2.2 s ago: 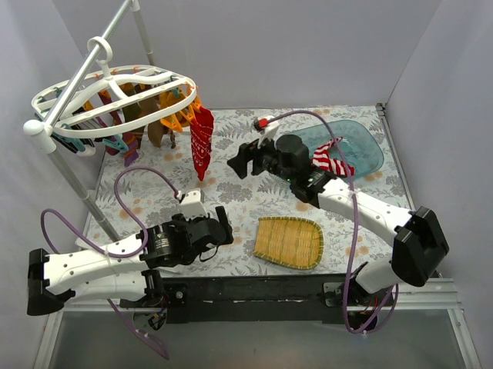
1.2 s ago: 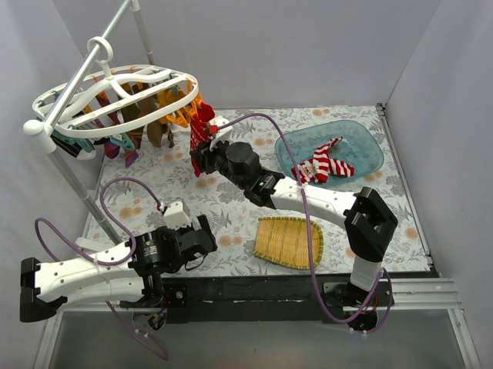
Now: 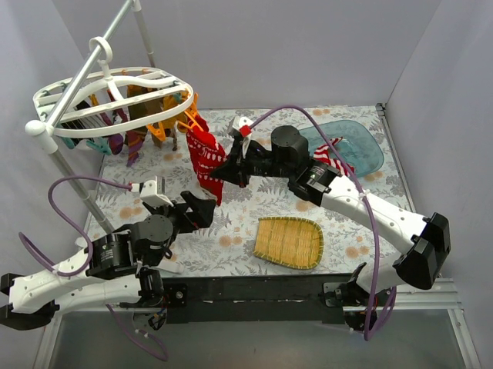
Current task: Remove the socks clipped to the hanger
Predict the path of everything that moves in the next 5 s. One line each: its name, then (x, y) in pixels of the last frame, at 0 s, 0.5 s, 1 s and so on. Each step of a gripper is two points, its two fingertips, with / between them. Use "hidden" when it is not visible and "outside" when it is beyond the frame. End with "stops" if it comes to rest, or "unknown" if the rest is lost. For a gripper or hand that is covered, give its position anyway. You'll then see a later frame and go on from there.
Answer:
red sock with white pattern: (206, 159) (207, 158) (208, 164) (207, 166) (207, 167) (208, 169) (208, 170) (206, 171) (208, 171) (209, 172) (217, 185)
robot's left gripper: (188, 204)/(214, 200) (195, 190)/(225, 191) (215, 191)/(217, 191) (220, 194)/(222, 194) (223, 196)/(225, 196) (224, 196)/(226, 196) (226, 197)/(228, 197) (227, 198)/(229, 198) (230, 199)/(232, 199) stops
robot's right gripper: (209, 173)/(209, 173) (208, 177)/(208, 177) (204, 182)/(204, 179) (213, 177)/(219, 159) (194, 129)/(205, 106) (183, 133)/(192, 109) (177, 136)/(185, 112) (175, 137)/(183, 115) (178, 146)/(187, 123) (174, 136)/(184, 115) (176, 126)/(180, 120)

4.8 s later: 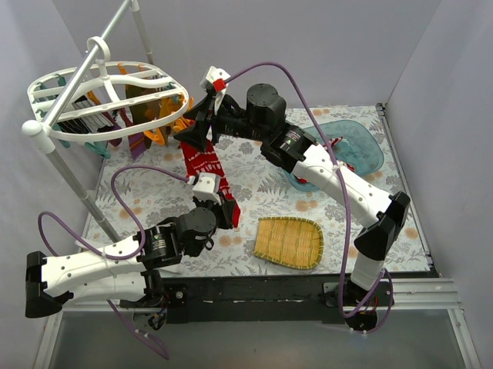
white round clip hanger: (108, 101) (114, 101) (116, 100) (118, 99) (120, 98) (121, 97) (119, 99) (117, 100) (115, 100) stops
red sock with white pattern: (208, 172) (227, 199) (240, 200) (267, 190) (294, 179) (313, 171) (312, 170) (305, 168) (302, 165) stops
red sock with white pattern: hidden (201, 144) (198, 141) (201, 133) (204, 124) (205, 122) (203, 129) (201, 136) (198, 141) (195, 144) (193, 144)
robot's left gripper: (233, 200)/(235, 200) (234, 201)/(236, 201) (234, 201)/(236, 201) (246, 198)/(248, 198) (296, 174)/(298, 175) (312, 164)/(314, 165) (303, 155)/(327, 164) (299, 154)/(325, 164) (269, 183)/(296, 193) (224, 223)/(249, 224) (209, 236)/(232, 233)
robot's right gripper: (174, 135)/(182, 116) (178, 119)/(178, 119) (180, 144)/(193, 122) (236, 139)/(259, 121) (321, 121)/(350, 119) (312, 133)/(340, 131) (309, 137)/(338, 135) (303, 133)/(332, 130) (267, 134)/(295, 126) (224, 157)/(242, 144) (195, 168)/(212, 155)

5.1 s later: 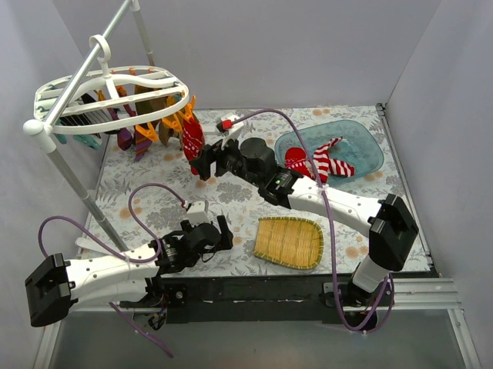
red sock with white pattern: (193, 144) (196, 144) (199, 142) (201, 145) (200, 154) (198, 158) (196, 160) (195, 162) (196, 165) stops
robot's left gripper: (207, 236)/(231, 234) (206, 236)/(230, 234) (207, 226)/(230, 223) (201, 207)/(223, 204) (185, 195)/(211, 189) (186, 181)/(215, 176) (200, 175)/(205, 174) (202, 179)/(204, 179) (203, 182)/(205, 182) (207, 184)/(208, 184) (208, 184)/(210, 184)
robot's right gripper: (190, 161)/(207, 149) (179, 146)/(196, 135) (193, 139)/(193, 139) (198, 138)/(198, 138) (197, 153)/(197, 153) (195, 158)/(195, 158) (193, 161)/(193, 161) (196, 163)/(207, 149) (199, 119)/(207, 106) (194, 128)/(198, 113) (180, 133)/(185, 117)

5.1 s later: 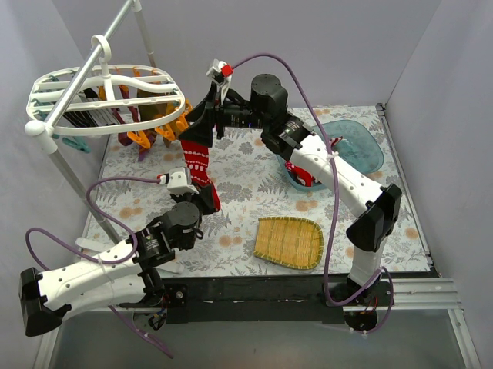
white round clip hanger: (106, 100) (106, 100) (106, 100) (107, 101) (108, 101) (113, 100) (118, 99) (119, 99) (117, 100) stops
red sock with white pattern: (199, 167) (200, 167) (200, 167) (201, 171) (206, 185) (222, 183) (238, 180) (271, 170) (313, 159) (315, 158) (310, 158)
beige sock with maroon heel: hidden hidden hidden hidden (194, 146) (199, 141) (204, 136) (205, 136) (204, 138) (201, 139) (199, 140)
robot's left gripper: (209, 184)/(210, 184) (210, 184)/(211, 184) (211, 184)/(212, 184) (211, 187)/(213, 186) (213, 195)/(215, 195) (214, 196)/(216, 195) (232, 189)/(234, 189) (284, 167)/(286, 167) (320, 156)/(321, 156) (305, 164)/(323, 170) (306, 153)/(329, 162)
robot's right gripper: (179, 134)/(184, 118) (176, 130)/(183, 115) (177, 120)/(177, 120) (179, 120)/(179, 120) (179, 119)/(180, 118) (187, 140)/(199, 123) (244, 141)/(265, 128) (295, 146)/(320, 138) (319, 156)/(344, 151) (319, 162)/(345, 157) (315, 161)/(341, 157)

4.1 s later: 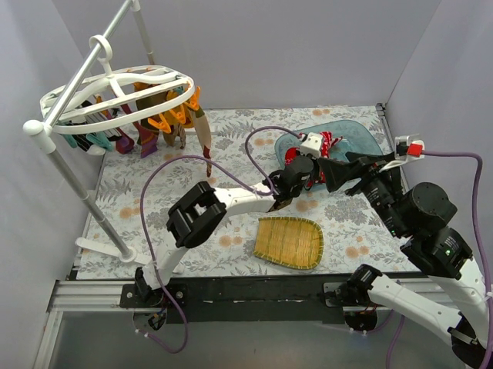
white round clip hanger: (117, 100) (116, 100) (115, 100) (113, 101) (114, 101) (115, 101) (116, 101) (117, 101) (120, 100) (109, 102) (107, 102)
red sock with white pattern: (318, 158) (314, 158) (310, 158) (306, 158) stops
beige sock with maroon heel: (203, 138) (201, 139) (199, 140) (196, 141) (197, 140) (198, 140) (202, 140) (205, 141) (209, 143) (204, 163) (200, 169)
robot's left gripper: (319, 156)/(321, 157) (304, 163)/(324, 170) (305, 152)/(329, 161) (283, 163)/(308, 171) (234, 201)/(258, 205) (205, 219)/(230, 217) (198, 227)/(223, 222) (198, 222)/(223, 217) (194, 206)/(219, 200) (188, 195)/(215, 193) (194, 191)/(221, 193)
robot's right gripper: (319, 157)/(344, 152) (319, 162)/(345, 157) (314, 161)/(340, 157) (298, 158)/(324, 153) (253, 156)/(276, 147) (206, 161)/(225, 150) (190, 148)/(209, 139) (202, 140)/(202, 140) (208, 146)/(208, 146) (202, 174)/(202, 174) (195, 181)/(195, 181)

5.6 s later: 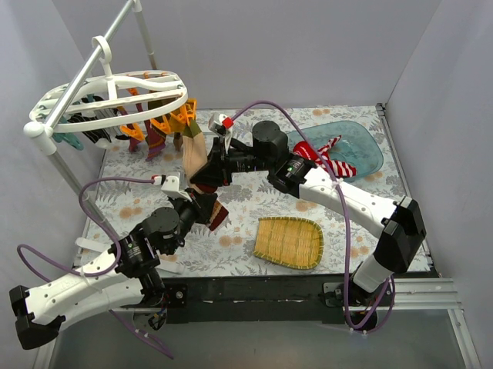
robot's right gripper: (190, 179)/(190, 177) (202, 162)/(214, 148) (189, 128)/(206, 118) (189, 137)/(206, 126) (191, 141)/(209, 130) (193, 145)/(210, 133) (179, 137)/(197, 126) (180, 131)/(199, 121) (184, 126)/(204, 116) (181, 107)/(197, 100) (179, 110)/(191, 104)

